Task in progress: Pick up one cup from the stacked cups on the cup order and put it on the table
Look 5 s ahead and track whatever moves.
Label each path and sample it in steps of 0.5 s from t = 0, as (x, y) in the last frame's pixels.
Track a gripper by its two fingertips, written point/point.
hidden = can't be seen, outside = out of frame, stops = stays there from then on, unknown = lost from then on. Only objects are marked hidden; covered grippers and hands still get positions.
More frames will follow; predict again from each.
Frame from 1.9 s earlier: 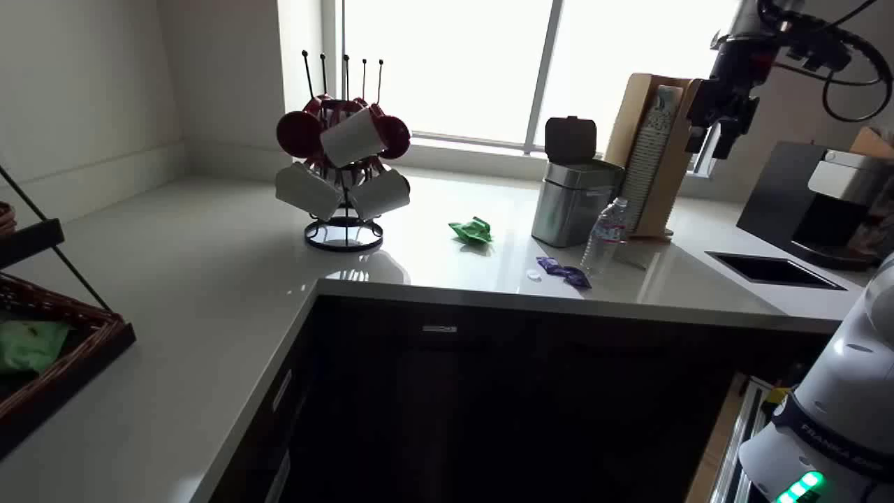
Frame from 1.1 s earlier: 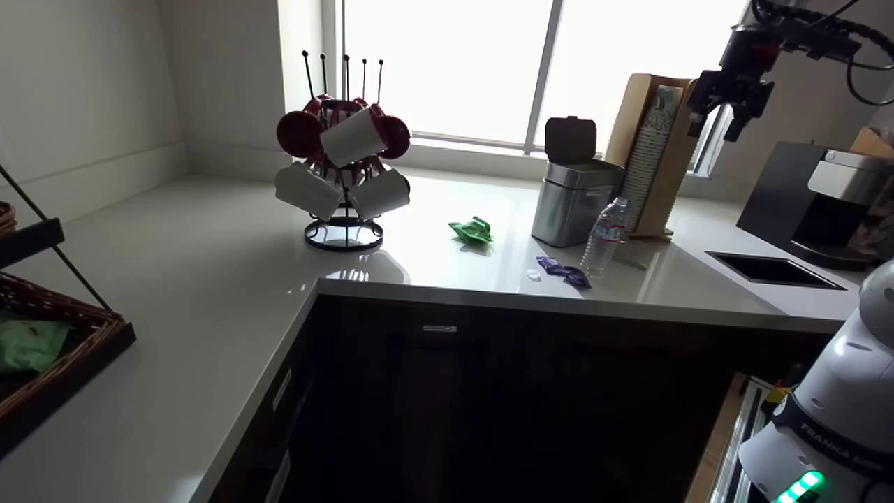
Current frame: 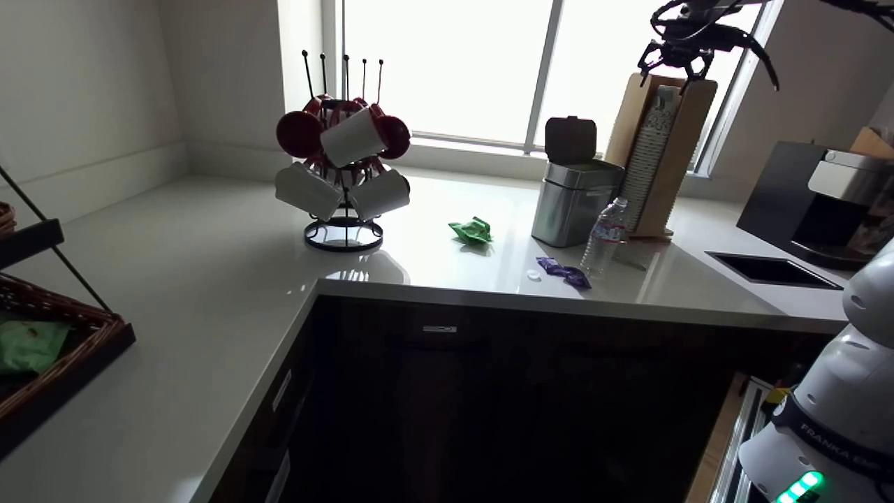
gripper: (680, 93)/(644, 86) (680, 89)/(645, 82) (689, 83)/(654, 75) (693, 85)/(658, 77) (688, 85)/(655, 76) (682, 82)/(649, 71) (674, 81)/(643, 69) (675, 82)/(645, 70) (691, 95)/(659, 85) (715, 98)/(680, 91) (736, 97)/(699, 93)

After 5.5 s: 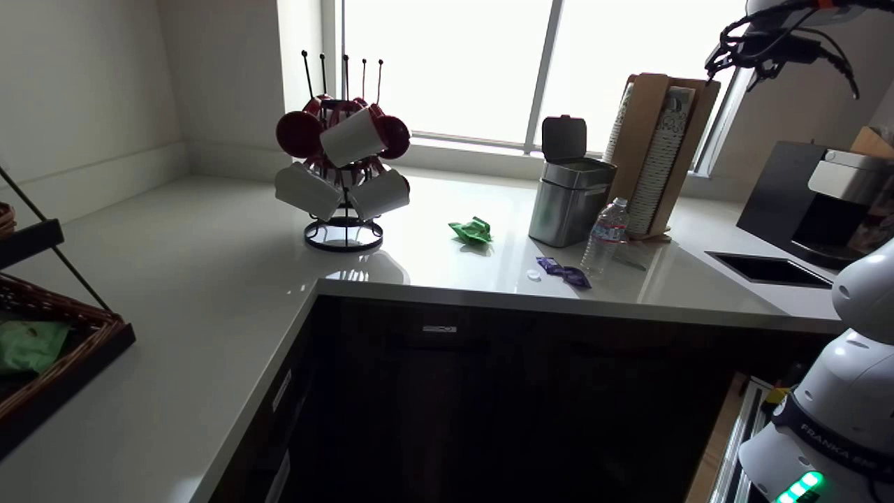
gripper: (747, 89)/(709, 84) (735, 86)/(699, 78) (710, 94)/(676, 83) (702, 96)/(669, 84) (701, 95)/(668, 83) (699, 97)/(668, 84) (695, 101)/(665, 87) (686, 101)/(666, 90) (684, 100)/(667, 91) (687, 93)/(670, 83) (688, 89)/(671, 80)

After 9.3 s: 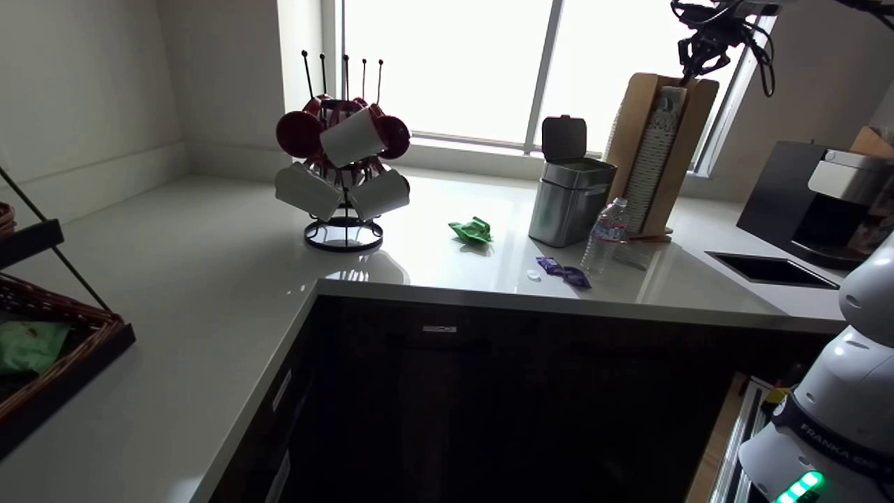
gripper: (685, 85)/(684, 85) (696, 85)/(684, 79) (726, 94)/(696, 79) (736, 94)/(704, 78) (719, 91)/(689, 74) (705, 99)/(679, 80) (695, 97)/(677, 83) (689, 97)/(682, 91) (686, 97)/(676, 89) (682, 94)/(680, 92) (684, 90)/(682, 88)

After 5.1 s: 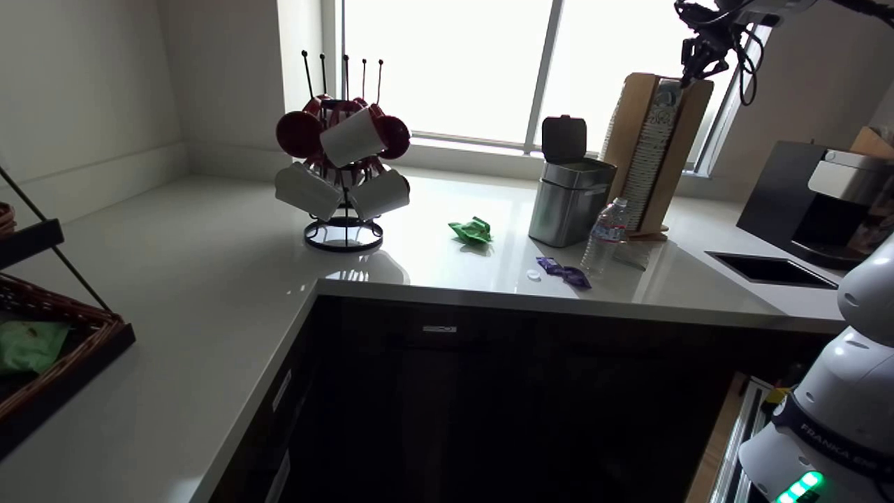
patterned paper cup: (665, 105) (665, 103) (668, 94) (674, 80) (680, 69) (685, 64) (678, 80) (670, 96) (664, 110) stops
gripper: (685, 87)/(682, 85) (686, 84)/(684, 83) (687, 82)/(685, 80) (697, 62)/(695, 61) (706, 50)/(703, 48) (715, 46)/(712, 44) (717, 53)/(715, 51) (726, 40)/(724, 38) (728, 48)/(714, 38) (713, 72)/(685, 52) (694, 80)/(667, 61)

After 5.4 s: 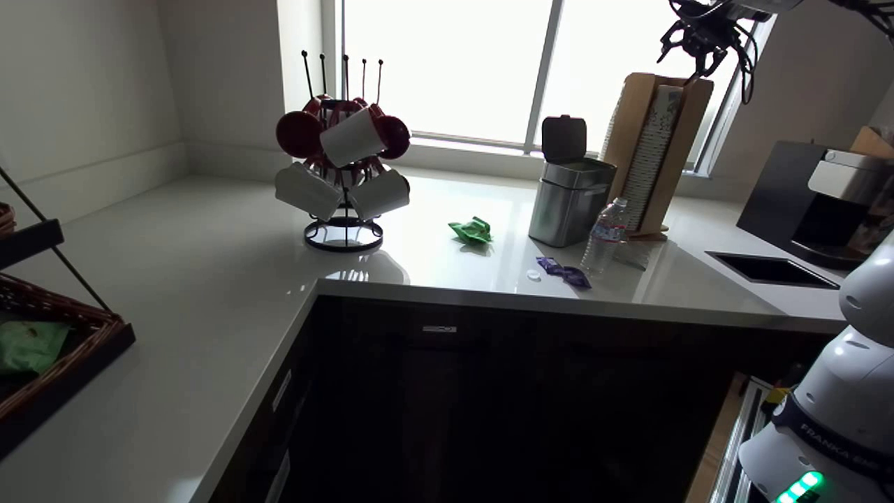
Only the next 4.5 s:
gripper: (686, 84)/(661, 64) (682, 91)/(658, 70) (682, 97)/(660, 77) (676, 94)/(668, 86) (675, 88)/(675, 88) (676, 82)/(676, 82) (681, 87)/(675, 79) (693, 95)/(682, 82) (697, 91)/(697, 91) (708, 96)/(701, 88)

